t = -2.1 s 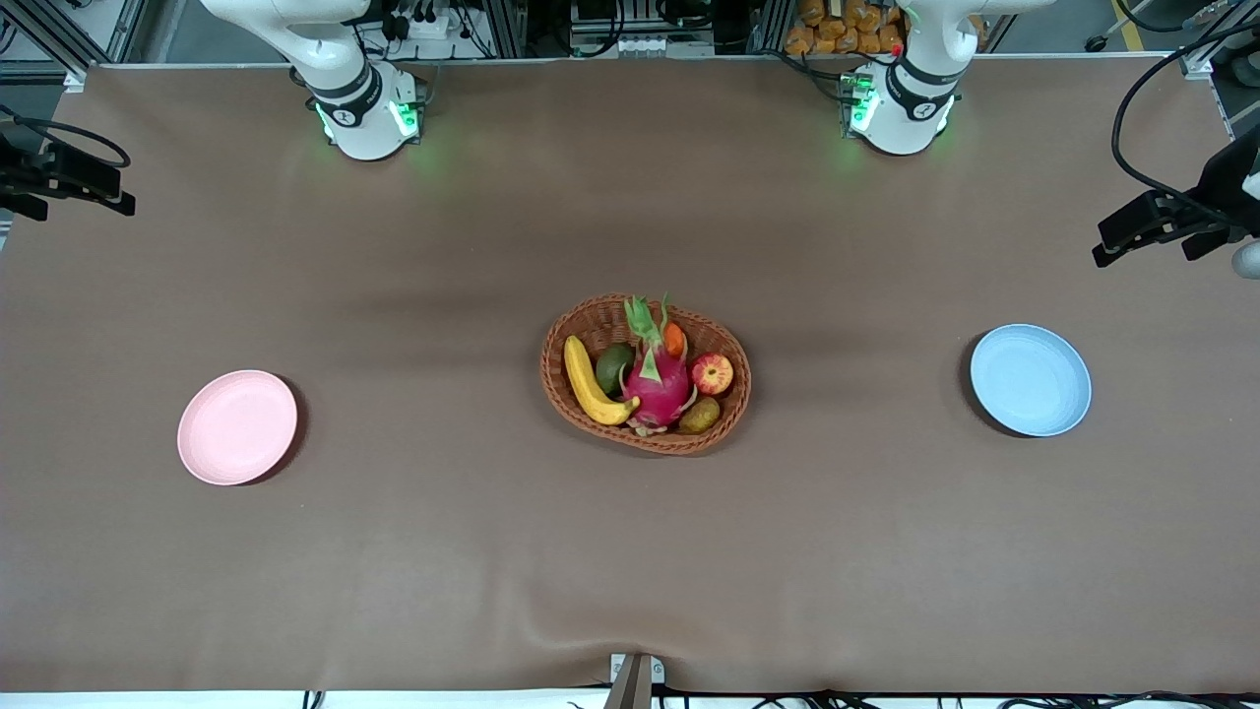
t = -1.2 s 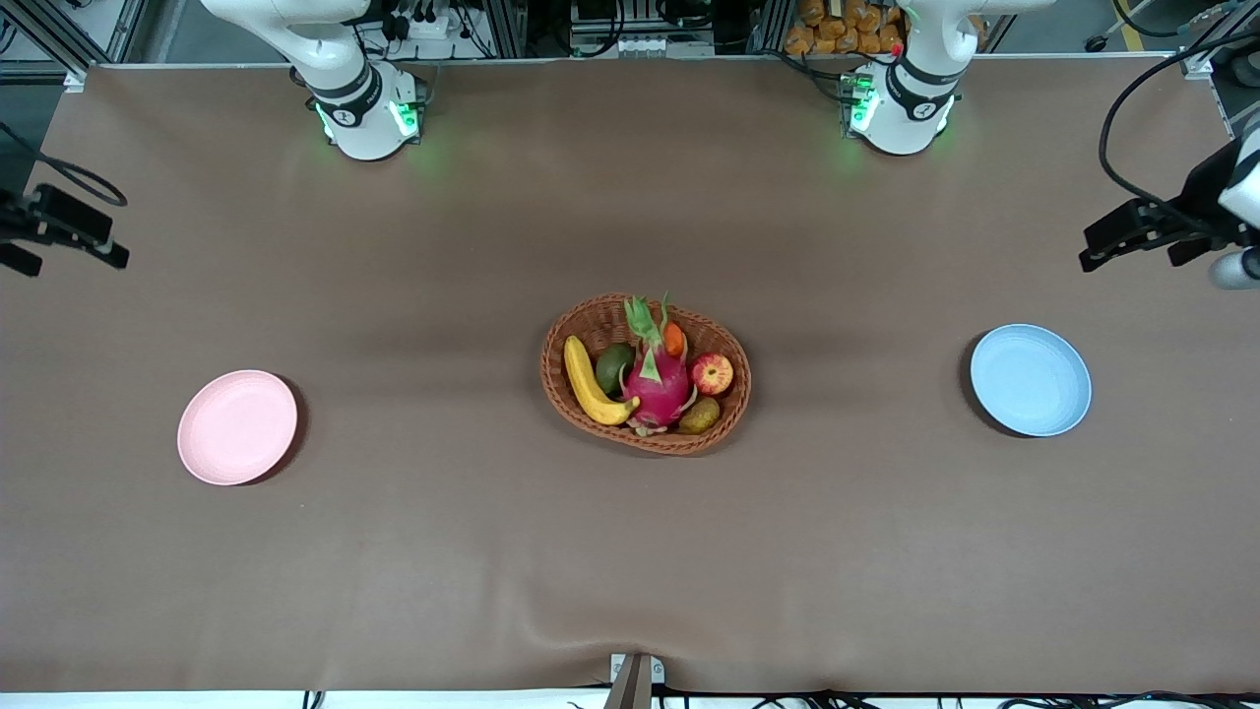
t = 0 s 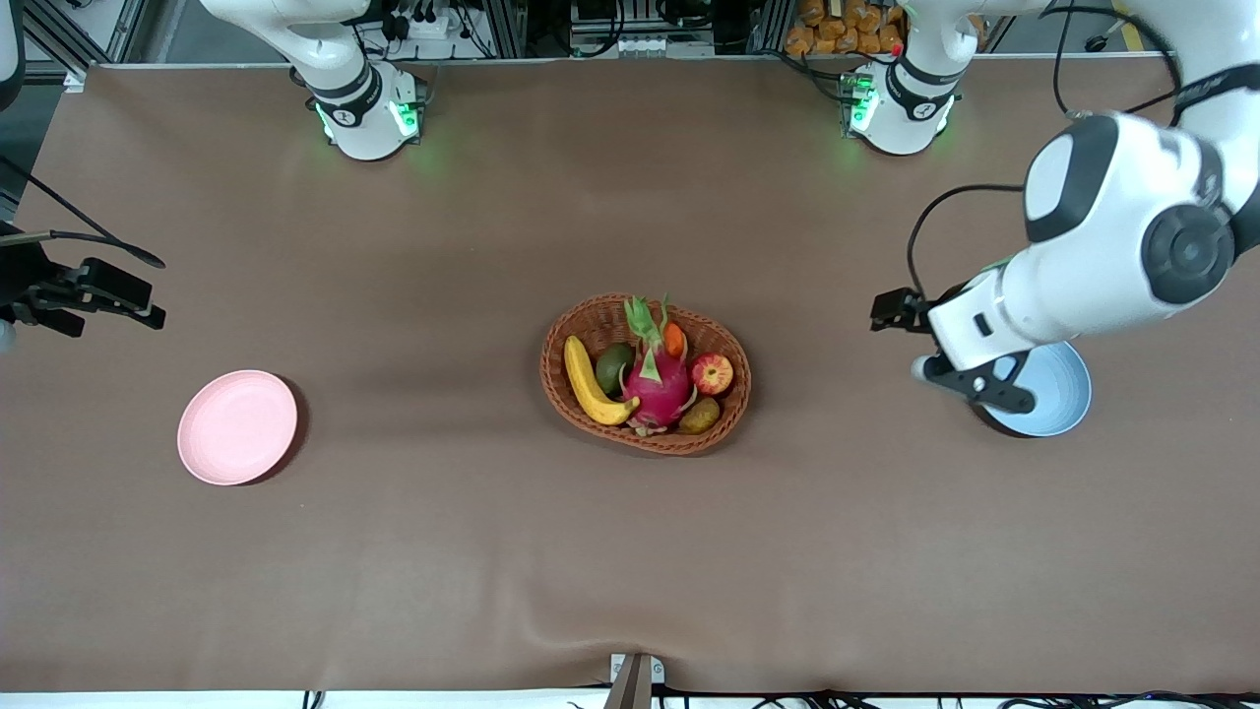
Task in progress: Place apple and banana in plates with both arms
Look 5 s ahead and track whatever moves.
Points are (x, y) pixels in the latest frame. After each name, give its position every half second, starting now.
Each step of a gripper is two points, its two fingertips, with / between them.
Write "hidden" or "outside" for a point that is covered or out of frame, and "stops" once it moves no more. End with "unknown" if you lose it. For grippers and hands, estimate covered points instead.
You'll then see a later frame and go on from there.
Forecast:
robot's left gripper: (876, 325)/(937, 348) (792, 337)/(846, 366) (748, 351)/(795, 384) (719, 362)/(765, 394) (702, 361)/(746, 391) (700, 358)/(744, 388) (691, 354)/(734, 385) (687, 357)/(725, 384) (688, 358)/(723, 383) (687, 351)/(728, 380) (683, 350)/(717, 375)
robot's right gripper: (86, 329)/(161, 322) (115, 338)/(188, 328) (121, 341)/(194, 331) (149, 351)/(220, 341) (153, 353)/(223, 343) (180, 360)/(248, 350) (179, 361)/(246, 351) (222, 368)/(286, 354) (296, 390)/(361, 367) (351, 401)/(416, 374) (349, 402)/(414, 375)

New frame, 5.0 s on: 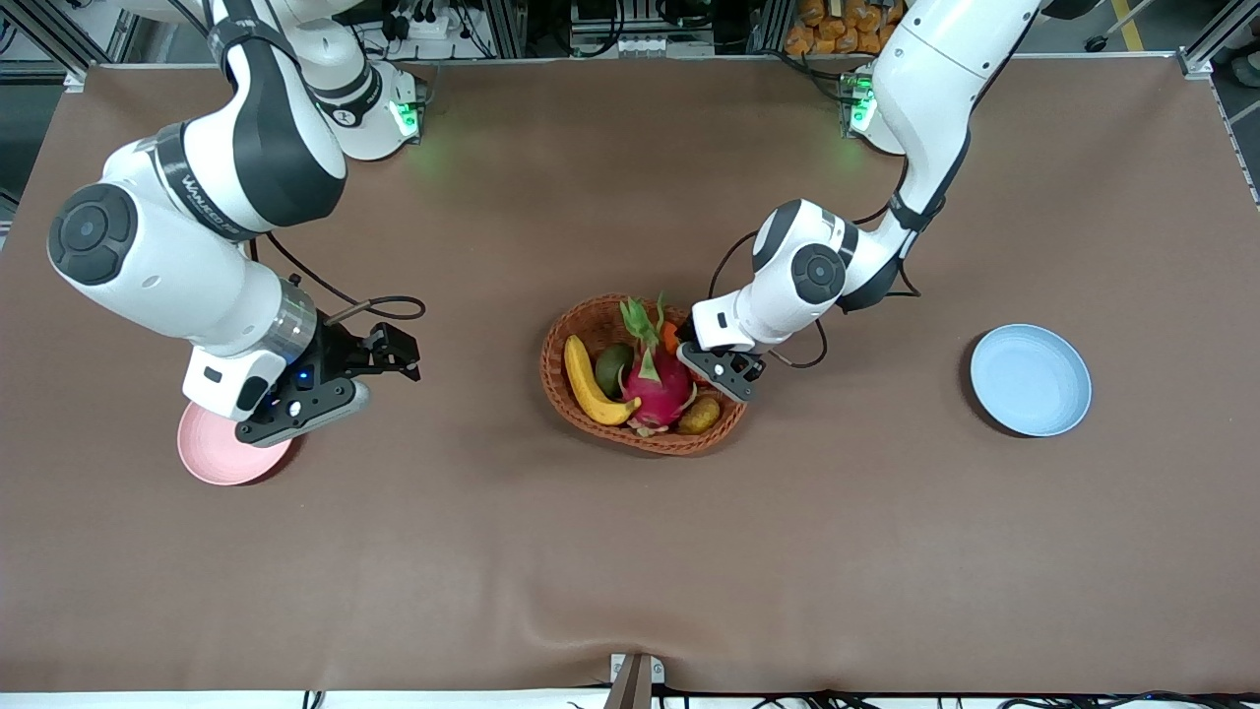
red apple: (703, 362) (729, 359) (822, 355) (972, 367) (1037, 363) stops
robot's left gripper: (683, 350)/(717, 375) (704, 342)/(740, 368) (804, 343)/(846, 364) (967, 365)/(1005, 378) (1038, 358)/(1069, 371) (1035, 363)/(1062, 377) (1029, 365)/(1056, 379) (1050, 373)/(1083, 391) (1085, 379)/(1122, 402) (1078, 389)/(1125, 412) (1068, 362)/(1134, 384)
robot's right gripper: (349, 402)/(414, 375) (350, 402)/(414, 375) (424, 420)/(485, 389) (534, 420)/(589, 400) (573, 422)/(627, 406) (589, 414)/(641, 401) (590, 420)/(642, 407) (572, 437)/(624, 422) (586, 421)/(640, 415) (582, 418)/(635, 413) (569, 419)/(619, 413)

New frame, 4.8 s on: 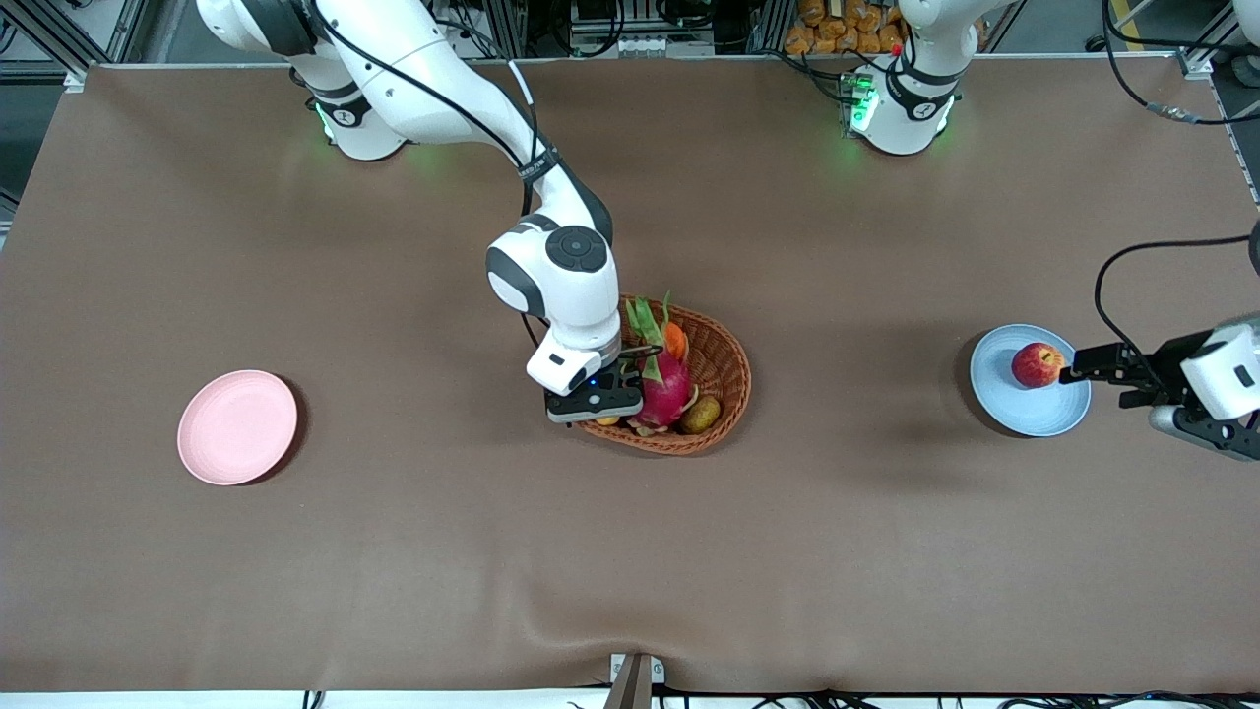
yellow banana: (593, 386) (594, 385) (592, 383) (563, 381) (448, 378) (286, 376) (236, 400) (235, 416) (237, 419) (230, 422) (226, 423)
robot's left gripper: (1065, 379)/(1121, 400) (1086, 353)/(1159, 370) (1103, 330)/(1176, 327) (1116, 287)/(1191, 276) (1123, 245)/(1199, 235) stops
robot's right gripper: (570, 423)/(623, 417) (582, 414)/(617, 411) (588, 412)/(611, 410) (559, 414)/(583, 414) (438, 416)/(465, 418) (238, 413)/(268, 413) (225, 442)/(249, 442) (197, 448)/(235, 448) (211, 434)/(272, 430) (126, 368)/(200, 364) (77, 293)/(151, 304)

